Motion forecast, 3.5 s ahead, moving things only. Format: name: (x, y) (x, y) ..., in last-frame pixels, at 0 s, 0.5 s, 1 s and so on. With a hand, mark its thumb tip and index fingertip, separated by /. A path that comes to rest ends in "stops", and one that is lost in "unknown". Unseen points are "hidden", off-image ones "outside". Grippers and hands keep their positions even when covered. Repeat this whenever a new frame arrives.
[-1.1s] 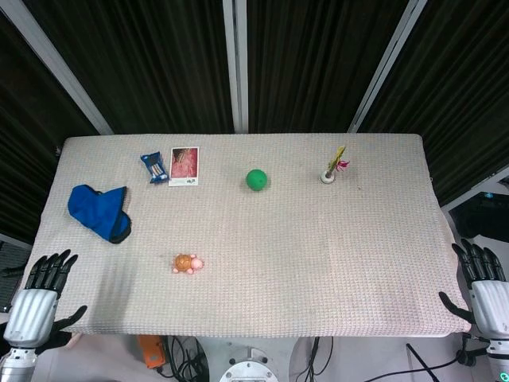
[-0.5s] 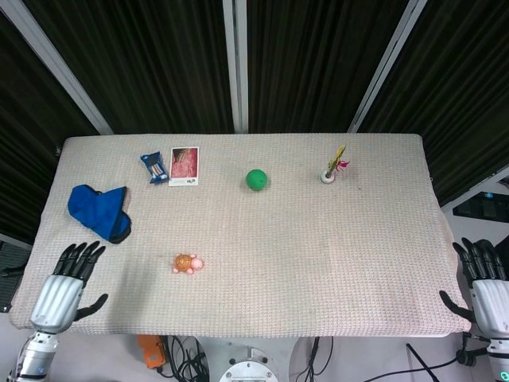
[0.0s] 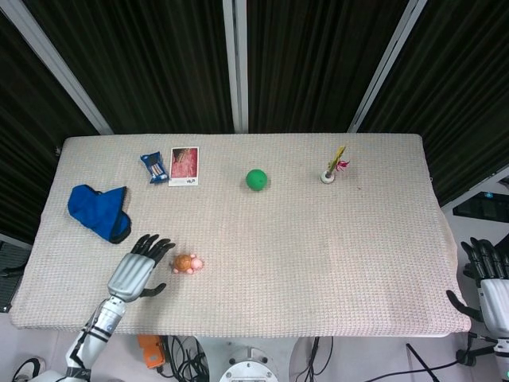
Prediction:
left robot hand: (165, 285)/(174, 244) (179, 281)/(188, 250) (182, 273)/(186, 255) (183, 268)/(184, 256) (182, 277)/(190, 244) (184, 274)/(185, 259) (185, 274)/(183, 262) (160, 274)/(161, 239)
right robot hand: (448, 291)/(462, 243) (454, 292)/(470, 244) stops

